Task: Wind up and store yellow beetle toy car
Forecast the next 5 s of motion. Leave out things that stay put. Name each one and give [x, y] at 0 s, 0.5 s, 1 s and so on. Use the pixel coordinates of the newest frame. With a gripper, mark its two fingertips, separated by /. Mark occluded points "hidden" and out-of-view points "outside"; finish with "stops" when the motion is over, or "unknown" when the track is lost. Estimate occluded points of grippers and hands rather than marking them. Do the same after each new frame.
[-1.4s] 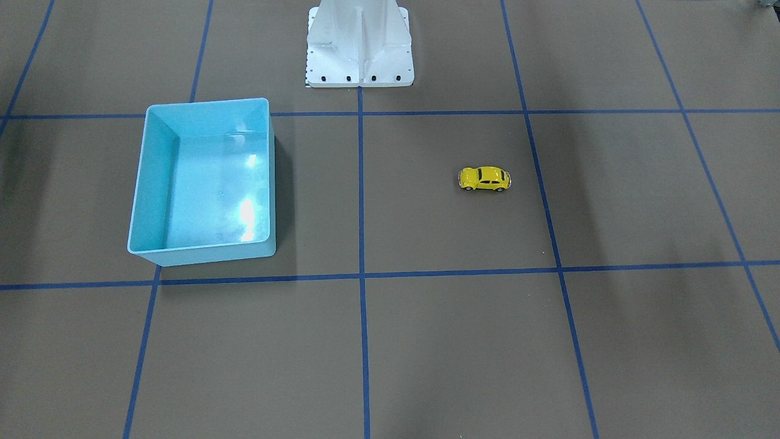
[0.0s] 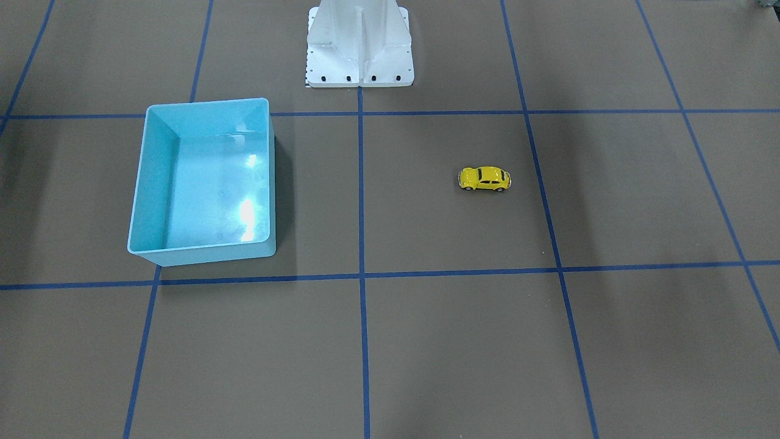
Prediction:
robot's left gripper: outside outside outside outside outside outside outside/[745, 169] [708, 195]/[652, 174] [660, 189]/[610, 152] [579, 164]/[547, 124] [535, 159]/[518, 120]

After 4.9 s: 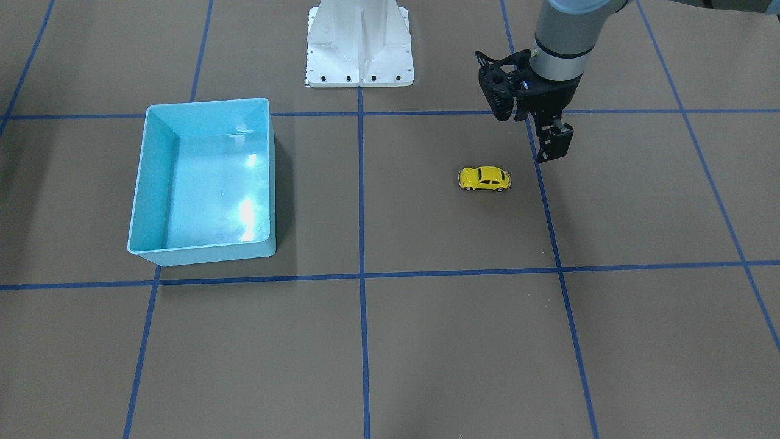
robot's left gripper: [541, 160]/[521, 122] [513, 153]/[505, 116] [498, 166]/[494, 129] [483, 182]/[481, 146] [475, 179]/[473, 144] [471, 183]/[470, 148] [472, 186]/[471, 152] [472, 188]/[471, 154] [472, 191]/[471, 157] [472, 192]/[471, 161] [473, 192]/[472, 168]

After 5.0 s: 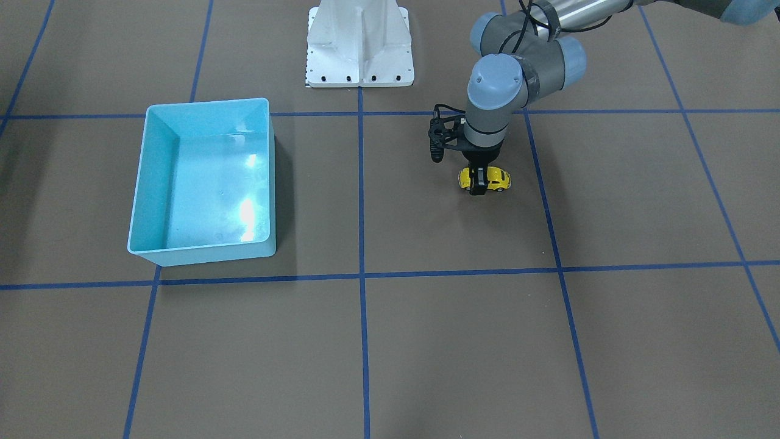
yellow beetle toy car: [484, 179] [487, 182] [490, 185] [490, 188] [490, 191] [490, 194] [502, 196] [512, 195] [522, 194] [530, 192] [536, 191]
robot's left gripper: [473, 192]/[472, 168] [474, 195]/[473, 171] [478, 197]/[477, 178] [480, 202]/[478, 182] [471, 205]/[470, 186] [479, 206]/[478, 187] [492, 208]/[490, 189] [499, 209]/[497, 190] [512, 208]/[509, 188] [520, 206]/[517, 187] [524, 205]/[521, 186]

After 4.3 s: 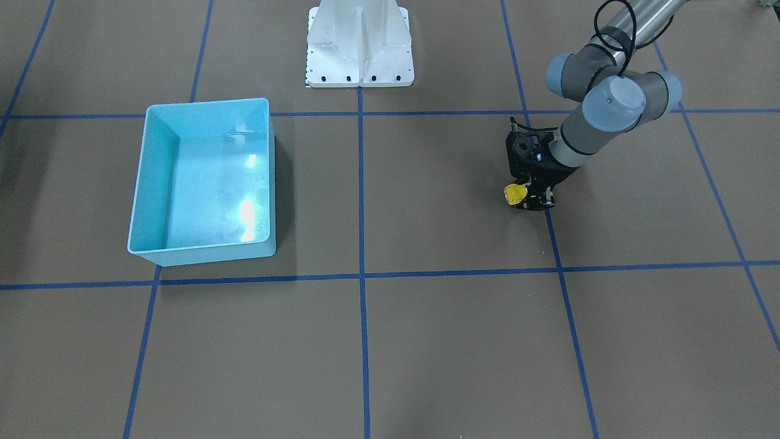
yellow beetle toy car: [528, 193] [534, 192] [539, 191] [545, 189] [552, 188] [558, 187] [561, 185] [583, 182] [605, 178] [598, 179] [545, 187]
robot's left gripper: [518, 207]/[515, 188] [523, 205]/[519, 186] [529, 204]/[526, 185] [537, 203]/[533, 183] [546, 201]/[542, 182] [548, 201]/[544, 181] [550, 200]/[546, 181] [568, 196]/[564, 177] [604, 188]/[600, 168] [642, 187]/[631, 152] [646, 187]/[635, 151]

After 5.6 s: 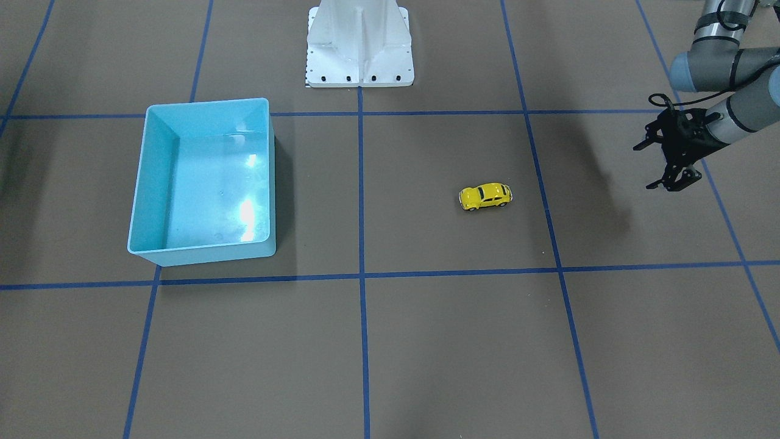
robot's left gripper: [646, 187]/[634, 151] [654, 187]/[641, 151] [693, 194]/[672, 158] [727, 212]/[698, 174] [779, 214]/[737, 188] outside outside outside outside outside outside
robot's right gripper: outside outside outside outside outside [78, 237]/[24, 268] [216, 217]/[175, 254] [314, 167]/[286, 206] [362, 135]/[347, 172] [417, 116]/[407, 150] [450, 148]/[445, 180]

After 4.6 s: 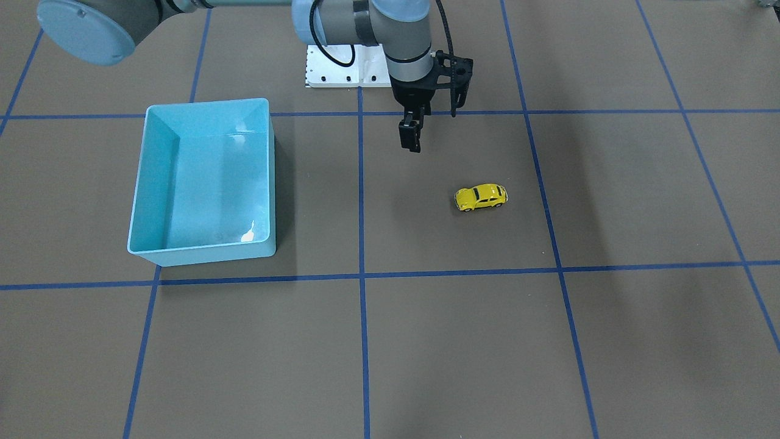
yellow beetle toy car: [481, 198] [481, 198] [481, 198] [481, 198] [481, 198] [481, 198] [481, 198] [481, 198] [472, 187] [461, 172] [449, 158]
robot's right gripper: [426, 118]/[417, 152] [456, 147]/[452, 180] [470, 138]/[470, 171] [463, 165]/[465, 198] [469, 179]/[471, 211] [476, 171]/[478, 203] [476, 175]/[477, 205] [481, 174]/[481, 204] [483, 178]/[482, 201] [488, 180]/[488, 194] [446, 149]/[445, 164]

